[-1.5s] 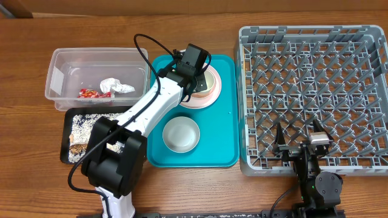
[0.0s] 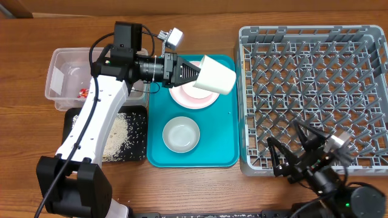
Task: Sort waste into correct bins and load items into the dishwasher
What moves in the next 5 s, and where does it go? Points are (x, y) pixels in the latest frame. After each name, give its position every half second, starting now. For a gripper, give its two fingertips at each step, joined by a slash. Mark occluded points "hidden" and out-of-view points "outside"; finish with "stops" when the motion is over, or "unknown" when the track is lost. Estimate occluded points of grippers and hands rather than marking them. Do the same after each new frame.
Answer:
white cup: (216, 75) (218, 79) (220, 83) (222, 86) (225, 88) (227, 87) (228, 85) (228, 82) (245, 68) (264, 62) (265, 64)
robot's left gripper: (205, 74)/(205, 74) (214, 80)/(214, 80) (214, 80)/(214, 80) (214, 79)/(214, 79) (220, 83)/(220, 83) (221, 81)/(221, 81) (221, 80)/(221, 80) (203, 68)/(207, 66) (187, 72)/(197, 68) (171, 78)/(192, 70) (166, 77)/(189, 70)
robot's right gripper: (270, 137)/(293, 120) (263, 112)/(279, 90) (241, 83)/(244, 77) (238, 107)/(235, 93) (236, 103)/(234, 91) (232, 98)/(231, 89) (231, 96)/(230, 88) (230, 91)/(231, 88) (240, 82)/(250, 86) (261, 72)/(278, 77) (256, 76)/(272, 80)

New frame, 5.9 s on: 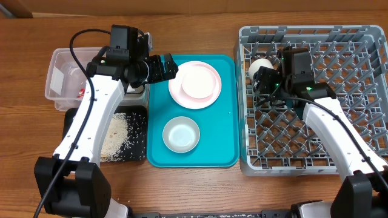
robot's left gripper: (151, 75)/(177, 68) (151, 75)/(177, 68) (151, 75)/(177, 68) (151, 75)/(177, 68) (151, 75)/(177, 68) (151, 75)/(177, 68) (151, 75)/(177, 68) (151, 75)/(177, 68) (151, 75)/(177, 68) (151, 70)/(177, 63) (145, 64)/(172, 57)
robot's right gripper: (255, 76)/(273, 82) (255, 78)/(274, 84) (252, 70)/(255, 71) (249, 61)/(249, 61) (254, 67)/(254, 67) (272, 66)/(275, 67) (265, 60)/(270, 61) (227, 86)/(239, 85) (221, 85)/(233, 85) (214, 87)/(227, 85) (195, 88)/(209, 85)

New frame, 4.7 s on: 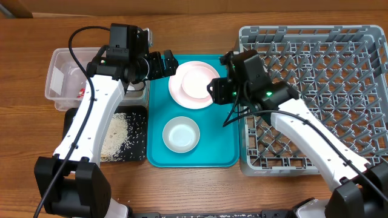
pink bowl: (198, 82) (198, 82) (198, 82) (199, 82) (200, 83) (201, 84) (200, 84) (200, 84) (200, 84) (212, 75) (224, 65)
robot's left gripper: (151, 70)/(177, 63) (125, 52)/(153, 42) (93, 46)/(124, 33) stops
robot's right gripper: (207, 88)/(220, 86) (183, 91)/(200, 86) (174, 89)/(191, 83) (180, 96)/(196, 88) (193, 106)/(207, 95) (186, 96)/(201, 85) (187, 101)/(196, 93) (189, 101)/(195, 96) (191, 102)/(195, 99) (189, 96)/(189, 96) (210, 73)/(210, 73)

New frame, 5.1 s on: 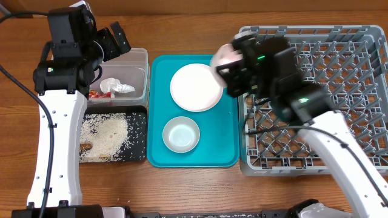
pink bowl: (227, 63) (274, 54) (282, 58) (286, 64) (292, 70) (298, 76) (297, 77) (298, 81) stops
robot's right gripper: (222, 68)/(222, 68) (283, 48)/(283, 48) (287, 55)/(287, 55) (293, 55)/(293, 55) (313, 60)/(314, 64) (328, 64)/(331, 72) (294, 63)/(294, 63) (299, 74)/(299, 74) (300, 74)/(302, 74) (231, 76)/(247, 77) (182, 122)/(190, 119)

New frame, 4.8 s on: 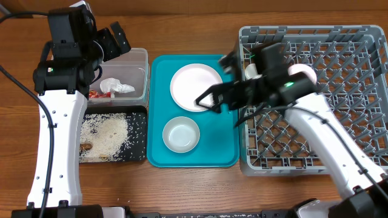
pale grey bowl: (181, 134) (181, 134) hidden hidden hidden hidden hidden hidden (247, 111) (262, 117) (278, 122)
robot's right gripper: (194, 106)/(210, 101) (172, 132)/(178, 130) (166, 141)/(173, 137) (165, 144)/(173, 140) (165, 146)/(174, 141) (173, 148)/(174, 147) (175, 144)/(175, 144) (204, 128)/(204, 128) (230, 108)/(231, 108) (267, 116)/(267, 116) (281, 116)/(281, 116)

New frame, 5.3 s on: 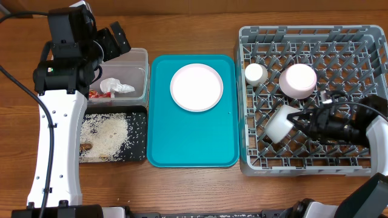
pale grey bowl: (282, 124) (286, 133) (289, 139) (289, 139) (289, 141) stops
pink plate: (196, 87) (196, 87) (196, 87) (196, 87) (196, 87) (196, 87) (196, 87) (196, 87) (196, 87) (196, 92) (196, 101)
robot's right gripper: (288, 118)/(289, 119) (310, 115)/(312, 121) (312, 111)/(314, 114) (292, 128)/(292, 128) (312, 134)/(313, 134) (273, 96)/(275, 97) (195, 83)/(201, 82) (176, 103)/(188, 97) (179, 107)/(189, 100) (185, 114)/(189, 111) (182, 129)/(188, 125)

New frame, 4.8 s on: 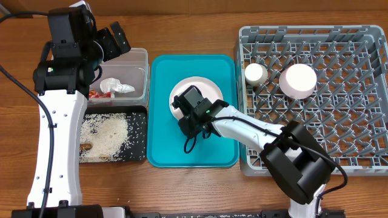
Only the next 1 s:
robot's right gripper: (184, 127)/(190, 123) (171, 121)/(180, 116) (161, 121)/(177, 112)

